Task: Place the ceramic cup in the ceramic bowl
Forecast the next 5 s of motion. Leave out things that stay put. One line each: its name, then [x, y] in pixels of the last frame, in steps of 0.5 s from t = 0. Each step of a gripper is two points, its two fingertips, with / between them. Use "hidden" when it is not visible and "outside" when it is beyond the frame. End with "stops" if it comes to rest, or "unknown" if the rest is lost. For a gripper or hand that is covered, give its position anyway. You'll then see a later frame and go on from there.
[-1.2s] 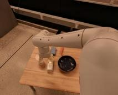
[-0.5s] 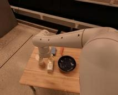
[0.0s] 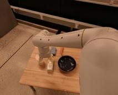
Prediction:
white ceramic cup: [40, 59] [40, 59] [40, 59] [40, 59] [40, 59] [40, 59] [40, 59] [41, 60] [41, 60] [43, 58] [45, 54]
robot's right gripper: [41, 63]/[52, 62] [41, 63]/[52, 62] [41, 63]/[52, 61] [41, 57]/[52, 56] [43, 58]/[54, 57] [43, 56]/[53, 54] [42, 59]/[52, 57] [41, 61]/[51, 58] [44, 60]/[47, 59] [46, 57]/[47, 57] [48, 53]/[49, 53]

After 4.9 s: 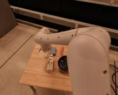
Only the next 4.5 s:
white ceramic cup: [44, 54] [51, 56] [59, 58] [65, 57] [69, 58] [66, 59] [66, 60] [67, 61] stops
robot's right gripper: [48, 53]/[49, 53] [55, 56]/[56, 57] [67, 63]/[67, 63] [70, 60]/[71, 60] [72, 61]/[73, 61] [68, 61]/[68, 61] [69, 62]/[70, 62] [69, 63]/[71, 64] [65, 61]/[74, 65] [64, 61]/[75, 66]

